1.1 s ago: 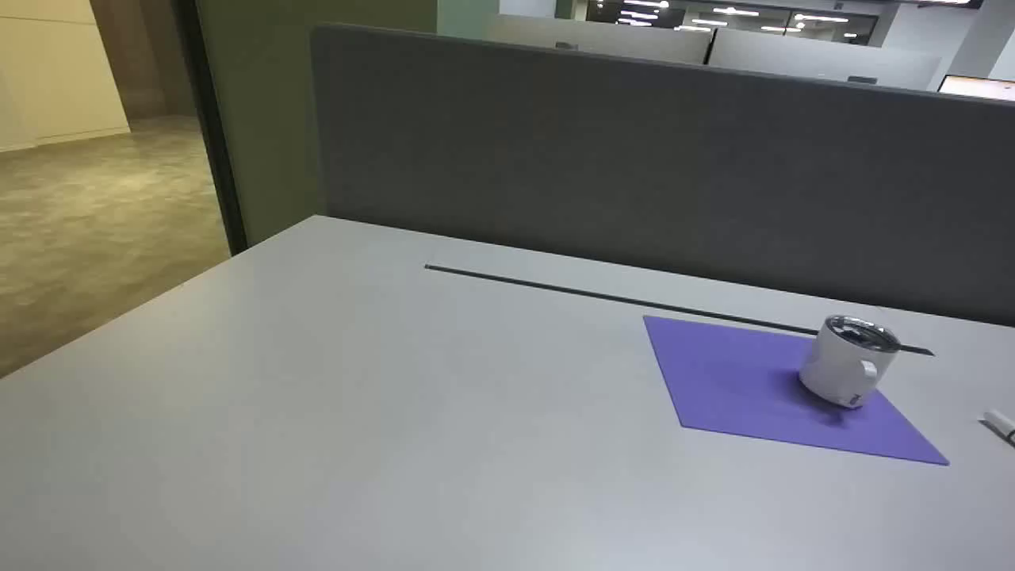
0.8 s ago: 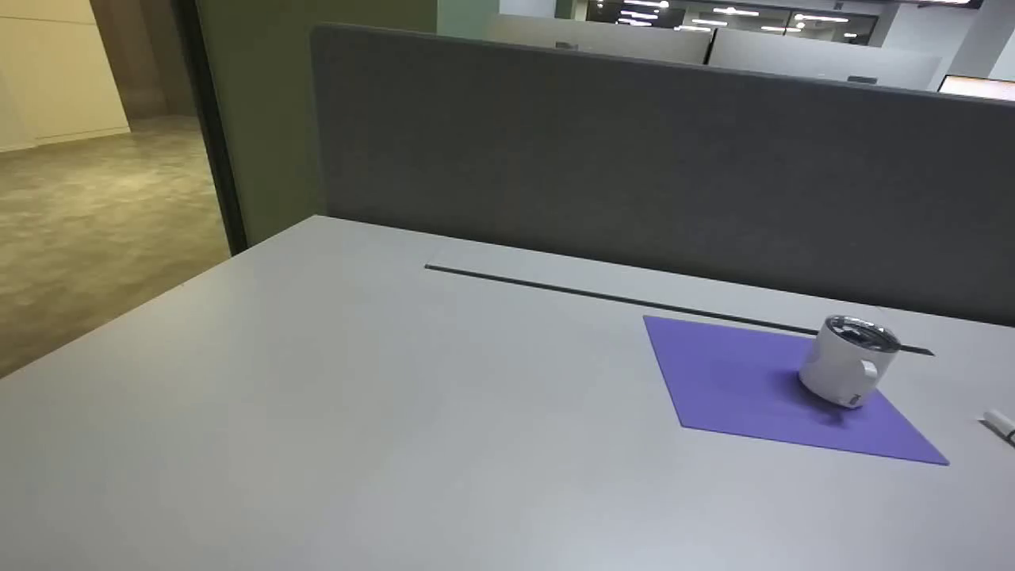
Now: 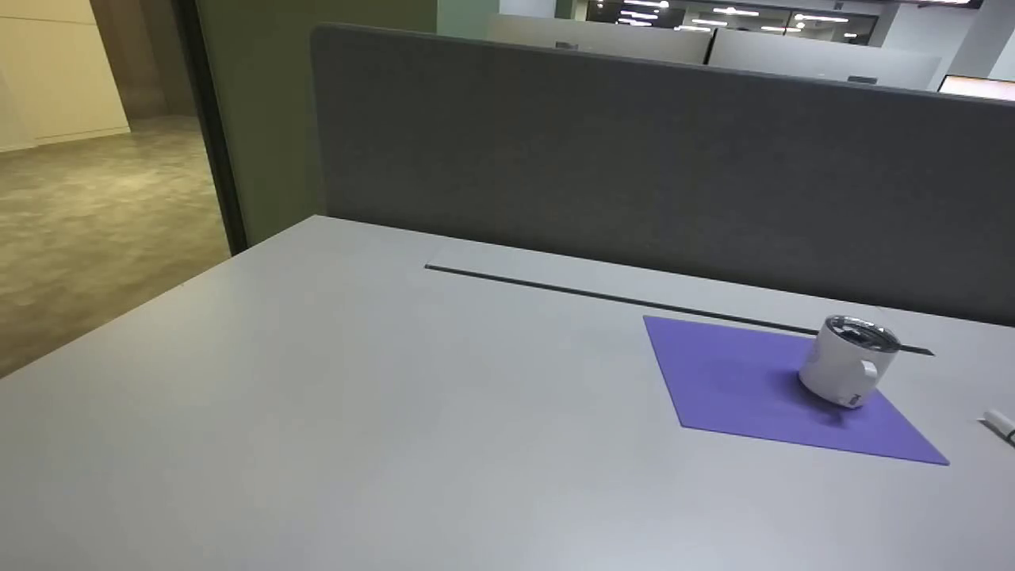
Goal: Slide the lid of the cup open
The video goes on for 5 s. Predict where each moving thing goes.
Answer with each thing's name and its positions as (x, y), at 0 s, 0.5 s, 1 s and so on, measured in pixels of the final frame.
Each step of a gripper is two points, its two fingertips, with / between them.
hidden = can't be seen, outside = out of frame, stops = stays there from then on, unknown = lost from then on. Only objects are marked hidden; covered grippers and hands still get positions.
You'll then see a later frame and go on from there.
black robot gripper: outside outside (974, 151)/(1004, 152) (1000, 160)/(1011, 161) (1004, 176)/(1009, 177) (981, 217)/(993, 219) (971, 248)/(982, 249) (954, 252)/(965, 254) (911, 281)/(920, 282) (877, 311)/(886, 312) (862, 329)/(871, 331)

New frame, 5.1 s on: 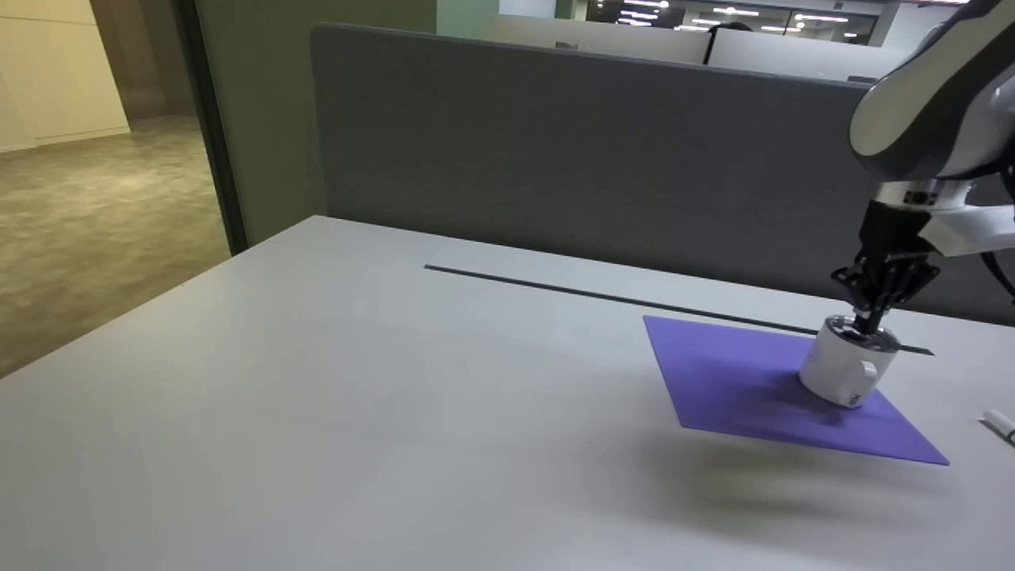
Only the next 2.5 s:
black robot gripper: (860, 332)/(869, 333) (852, 336)/(861, 338) (852, 336)/(861, 338) (873, 305)/(887, 306) (895, 274)/(912, 274) (912, 249)/(932, 249)

